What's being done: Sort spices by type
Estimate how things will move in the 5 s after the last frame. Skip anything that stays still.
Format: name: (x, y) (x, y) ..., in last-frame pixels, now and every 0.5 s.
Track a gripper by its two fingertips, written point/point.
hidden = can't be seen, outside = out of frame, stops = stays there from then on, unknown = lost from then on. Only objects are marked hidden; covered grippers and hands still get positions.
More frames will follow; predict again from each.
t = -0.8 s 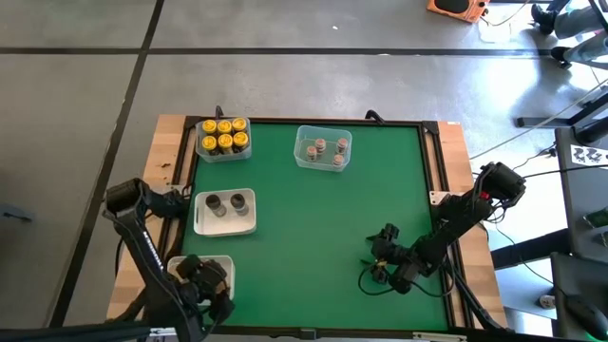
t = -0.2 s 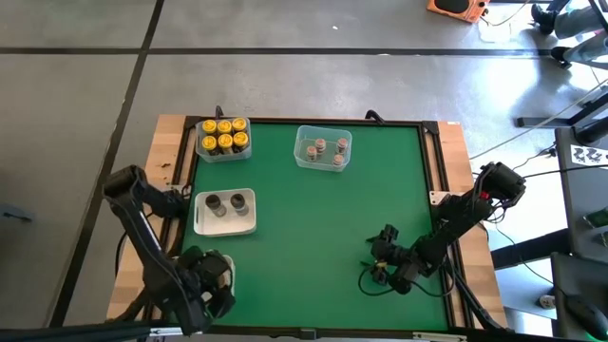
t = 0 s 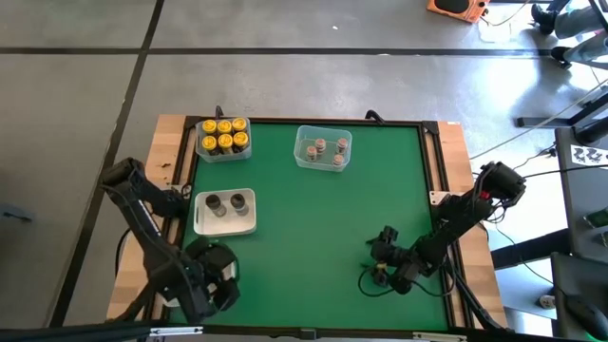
robot's left gripper: (226, 260)/(238, 279) (253, 233)/(257, 245) (276, 225)/(276, 226) (265, 201)/(265, 201) (249, 173)/(249, 174) (243, 179)/(243, 180) (239, 183)/(239, 183) (239, 186)/(239, 186) (240, 197)/(240, 197) stops
robot's right gripper: (361, 264)/(366, 243) (367, 254)/(367, 237) (363, 228)/(362, 221) (365, 205)/(365, 200) (363, 190)/(363, 186) (367, 179)/(367, 176) (375, 180)/(376, 177) stops

